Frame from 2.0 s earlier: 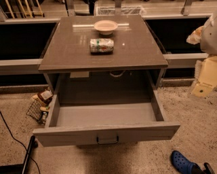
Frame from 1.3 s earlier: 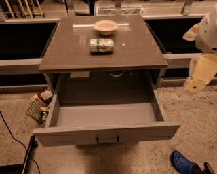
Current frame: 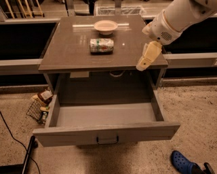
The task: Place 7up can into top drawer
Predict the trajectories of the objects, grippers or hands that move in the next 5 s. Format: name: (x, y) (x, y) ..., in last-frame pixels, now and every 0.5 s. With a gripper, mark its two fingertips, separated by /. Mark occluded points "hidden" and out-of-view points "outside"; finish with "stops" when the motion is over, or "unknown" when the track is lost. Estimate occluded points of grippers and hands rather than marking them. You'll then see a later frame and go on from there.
silver and green 7up can: (102, 46) (102, 46) (102, 46) (102, 46) (102, 46) (102, 46) (102, 46) (102, 46) (102, 46) (103, 45) (107, 47)
robot gripper: (139, 69)/(143, 31) (138, 67)/(143, 30) (131, 60)/(138, 27) (122, 55)/(128, 23) (113, 56)/(119, 24) (109, 57)/(115, 26) (107, 56)/(113, 26) (105, 56)/(110, 31) (103, 53)/(105, 37) (105, 51)/(108, 37) (111, 53)/(112, 38)

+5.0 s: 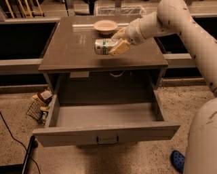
silver and green 7up can: (107, 47) (107, 49) (105, 58) (102, 70) (100, 84) (100, 86) (101, 93) (104, 97) (107, 97) (109, 98) (110, 98)
robot gripper: (111, 53)/(112, 38) (110, 56)/(112, 40) (108, 65)/(110, 49) (105, 77)/(107, 61) (102, 91)/(105, 76) (102, 93)/(105, 78) (101, 99)/(106, 86) (103, 103)/(110, 91) (106, 103)/(113, 92) (108, 104)/(116, 92) (107, 106)/(121, 88)

